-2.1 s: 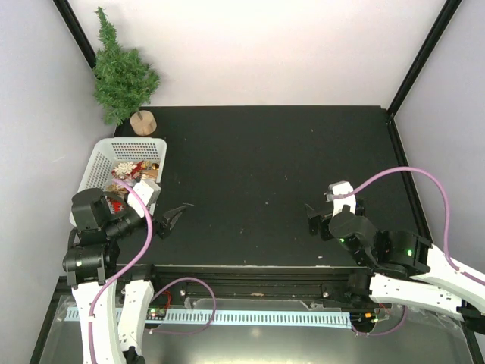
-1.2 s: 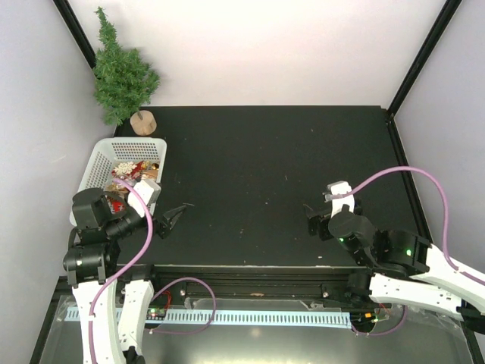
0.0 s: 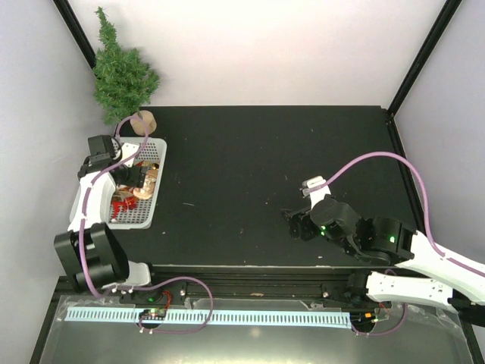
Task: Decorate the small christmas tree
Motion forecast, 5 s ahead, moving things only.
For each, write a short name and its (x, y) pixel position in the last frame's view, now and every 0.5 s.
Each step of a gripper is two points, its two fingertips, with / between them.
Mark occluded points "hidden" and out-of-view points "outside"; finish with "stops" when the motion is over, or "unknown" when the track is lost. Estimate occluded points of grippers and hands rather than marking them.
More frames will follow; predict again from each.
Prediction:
white perforated plastic basket: (120, 182) (120, 182) (143, 183) (178, 188) (196, 194) (204, 196) (204, 196) (205, 196) (218, 196) (251, 195) (277, 194)
string of white ball lights with battery box: (112, 192) (112, 192) (135, 194) (166, 200) hidden hidden (192, 207) (193, 207) (206, 208) (237, 209) (261, 208)
robot's left gripper: (122, 171)/(144, 176) (141, 179)/(155, 183) (164, 176)/(177, 183) (201, 184)/(210, 197) (231, 210)/(231, 230) (203, 182)/(211, 205) (154, 171)/(172, 187) (137, 177)/(155, 187) (159, 190)/(175, 203) (199, 189)/(209, 207) (232, 183)/(237, 204)
robot's right gripper: (283, 212)/(308, 200) (277, 213)/(301, 202) (272, 216)/(296, 204) (267, 215)/(291, 203) (266, 213)/(292, 201) (259, 208)/(287, 196) (258, 204)/(288, 192) (264, 202)/(295, 192) (261, 203)/(292, 192) (264, 202)/(294, 192) (267, 198)/(299, 189)

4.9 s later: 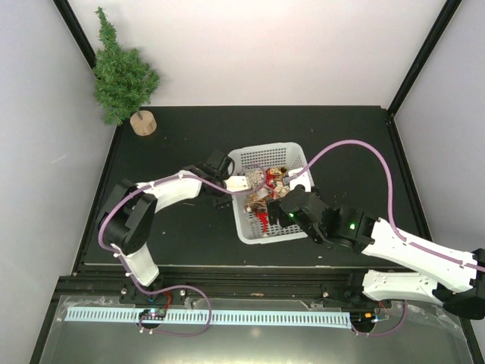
white perforated plastic basket: (274, 193) (301, 199) (313, 205) (314, 208) (319, 208) stops
string of white ball lights with battery box: (258, 207) (286, 212) (297, 215) (299, 217) (303, 217) (307, 217) (305, 218) stops
robot's left gripper: (228, 183)/(233, 203) (257, 192)/(256, 215) (275, 189)/(274, 212) (268, 203)/(267, 226) (281, 206)/(280, 229) (269, 207)/(269, 230) (247, 184)/(252, 209) (164, 117)/(186, 135) (106, 67)/(139, 72) (83, 50)/(117, 47) (89, 41)/(121, 37)
robot's right gripper: (266, 199)/(298, 190) (296, 187)/(328, 186) (302, 182)/(335, 183) (305, 180)/(337, 182) (305, 180)/(338, 182) (306, 177)/(340, 178) (305, 176)/(339, 177) (292, 185)/(323, 184) (278, 185)/(309, 180) (268, 184)/(298, 178) (262, 180)/(292, 173)

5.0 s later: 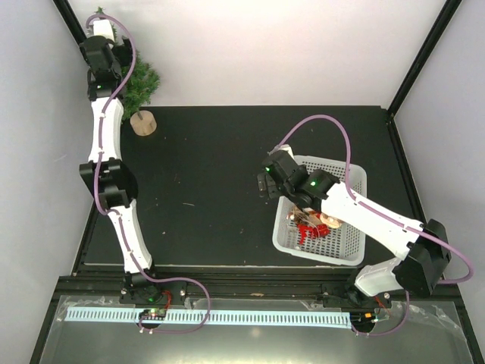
small green christmas tree: (124, 80) (126, 80) (141, 89) (173, 111) (208, 142) (230, 168) (229, 174) (239, 171) stops
robot's left gripper: (90, 41)/(122, 37) (111, 41)/(119, 40) (117, 41)/(120, 40) (149, 60)/(152, 60) (212, 98)/(213, 99) (228, 138)/(229, 140) (231, 140)/(233, 142) (247, 135)/(249, 137) (246, 133)/(250, 139) (236, 125)/(245, 136) (210, 126)/(231, 151)
robot's right gripper: (262, 180)/(292, 173) (264, 179)/(294, 173) (266, 180)/(296, 173) (273, 182)/(304, 177) (285, 179)/(317, 177) (288, 180)/(320, 178) (288, 185)/(320, 183) (288, 187)/(320, 185) (289, 189)/(321, 187) (289, 189)/(320, 187) (294, 186)/(324, 187)

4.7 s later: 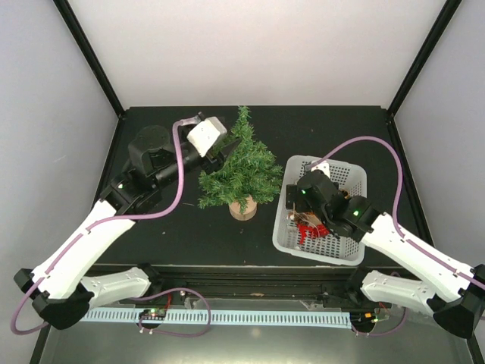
string of white ball lights with battery box: (303, 219) (303, 219) (303, 219) (303, 219) (303, 219) (303, 219) (304, 218) (306, 217) (310, 216) (318, 204) (324, 195)
robot's left gripper: (223, 120)/(239, 139) (192, 137)/(213, 160) (203, 171)/(213, 194) (211, 180)/(216, 204) (212, 181)/(215, 206) (212, 183)/(215, 209) (211, 186)/(214, 212) (210, 182)/(213, 210) (225, 184)/(226, 218) (254, 182)/(251, 219) (281, 156)/(285, 190)
robot's right gripper: (288, 188)/(319, 186) (312, 185)/(338, 189) (316, 196)/(331, 200) (311, 200)/(324, 203) (310, 199)/(324, 202) (310, 199)/(321, 201) (315, 200)/(315, 200) (322, 193)/(322, 193) (329, 181)/(329, 181) (338, 164)/(338, 164) (338, 162)/(338, 162)

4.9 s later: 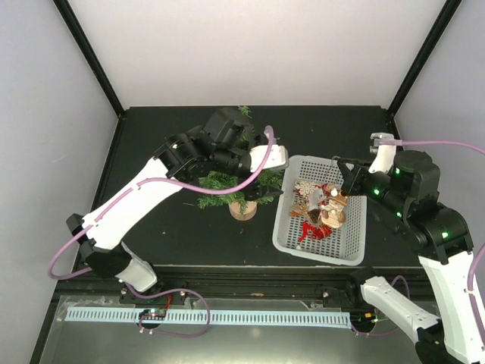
string of white ball lights with battery box: (324, 194) (323, 203) (319, 204) (320, 204) (318, 206) (316, 207) (310, 202) (304, 199) stops
robot's left gripper: (278, 158)/(281, 193) (307, 151)/(308, 174) (324, 179)/(320, 197) (325, 177)/(322, 194) (317, 174)/(315, 193) (325, 182)/(324, 183) (317, 174)/(317, 174) (309, 162)/(309, 162) (307, 158)/(307, 158) stops
robot's right gripper: (339, 161)/(339, 161) (335, 170)/(335, 170) (330, 172)/(330, 172) (330, 175)/(330, 175) (328, 176)/(328, 176) (327, 178)/(327, 178) (322, 180)/(329, 179) (323, 184)/(332, 182) (312, 215)/(320, 213) (304, 225)/(312, 223) (299, 225)/(307, 224)

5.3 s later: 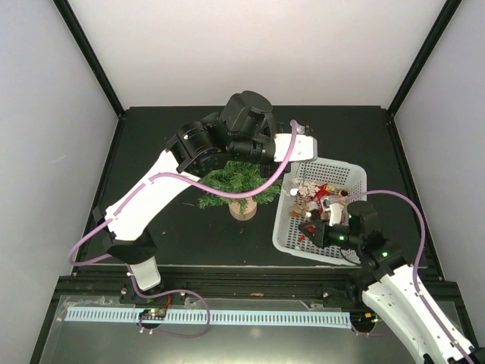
string of white ball lights with battery box: (301, 198) (304, 196) (290, 184) (285, 167) (280, 150) (274, 133) (272, 118) (268, 106) (265, 101) (266, 99) (278, 105)
robot's left gripper: (306, 157)/(306, 157) (304, 153)/(304, 153) (258, 152)/(258, 152) (222, 162)/(222, 162) (207, 162)/(207, 162) (204, 145)/(204, 145) (209, 132)/(209, 132) (205, 125)/(205, 125) (200, 121)/(200, 121) (205, 123)/(205, 123) (213, 127)/(213, 127)
robot's right gripper: (299, 227)/(301, 227) (303, 220)/(303, 220) (325, 187)/(325, 187) (322, 165)/(322, 165) (318, 144)/(318, 144) (325, 106)/(325, 106) (322, 62)/(322, 62) (313, 53)/(313, 53) (317, 40)/(317, 40) (308, 40)/(308, 40) (327, 55)/(327, 55)

